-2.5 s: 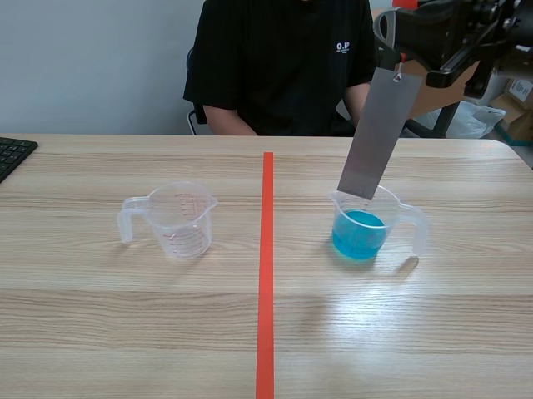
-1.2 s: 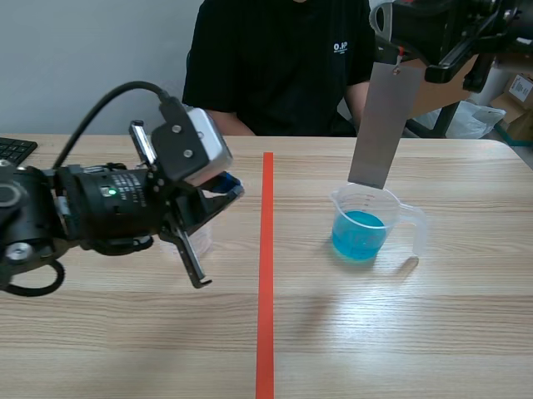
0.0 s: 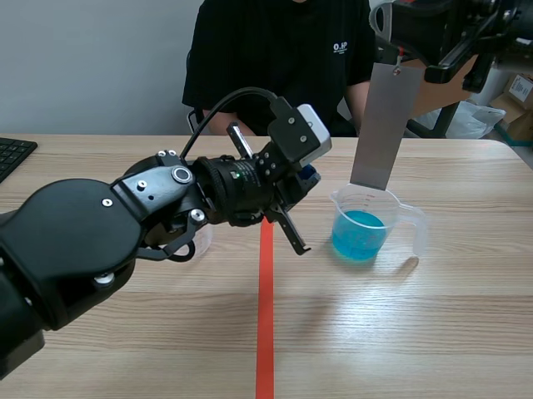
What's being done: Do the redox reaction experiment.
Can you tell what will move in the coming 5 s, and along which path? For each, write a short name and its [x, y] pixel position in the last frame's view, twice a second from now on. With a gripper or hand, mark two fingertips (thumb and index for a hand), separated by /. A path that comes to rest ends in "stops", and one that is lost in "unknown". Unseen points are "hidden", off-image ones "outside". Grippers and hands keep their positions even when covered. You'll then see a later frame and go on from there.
metal strip with red tab: [386, 112] [386, 112] [386, 112] [386, 112] [386, 112] [386, 112] [386, 110] [386, 103] [386, 97] [330, 76] [230, 77]
robot's left gripper: [312, 172]/[312, 172] [322, 180]/[322, 180] [334, 173]/[334, 173] [334, 173]/[334, 173] [334, 173]/[334, 173] [259, 199]/[259, 199] [92, 242]/[92, 242] outside outside outside outside
robot's right gripper: [379, 16]/[379, 15] [379, 16]/[379, 15] [379, 16]/[379, 15] [379, 16]/[379, 15] [379, 16]/[379, 15] [379, 16]/[379, 16] [379, 16]/[379, 15] [379, 17]/[380, 16] outside outside outside

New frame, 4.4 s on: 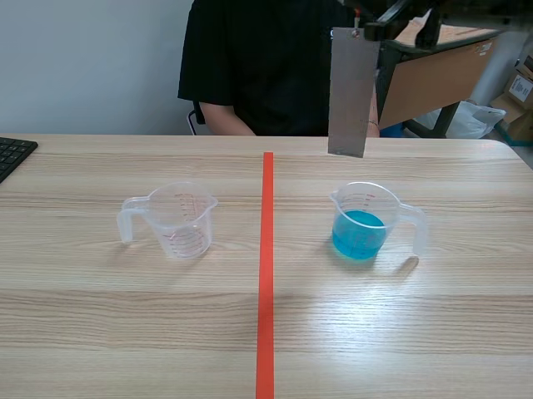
metal strip with red tab: [351, 79] [249, 75] [156, 84] [157, 102] [158, 120] [157, 143] [164, 168] [173, 189] [165, 203] [155, 217] [153, 219]
hand on the right: outside outside outside outside outside outside [428, 18]/[428, 10] [421, 19]/[422, 21] [426, 22]/[423, 35] [442, 31]/[443, 42] [446, 33]/[446, 44]
robot's right gripper: outside outside outside [95, 26]/[96, 26] [111, 43]/[112, 42] [99, 76]/[99, 76] [124, 99]/[124, 99] [136, 129]/[136, 129] [100, 163]/[132, 114] [18, 88]/[89, 39] [189, 120]/[247, 64]

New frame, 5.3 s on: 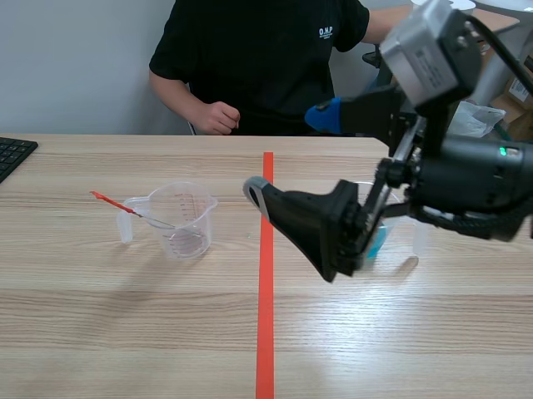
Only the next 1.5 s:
hand on the left: [239, 117]/[236, 126] [236, 116]/[232, 127] [177, 122]/[158, 120] [71, 158]/[14, 152]
robot's left gripper: outside outside/[34, 339] outside/[55, 299] outside/[67, 260]
robot's right gripper: [258, 188]/[312, 124] [323, 261]/[369, 186] [339, 231]/[394, 169] [343, 223]/[401, 164]

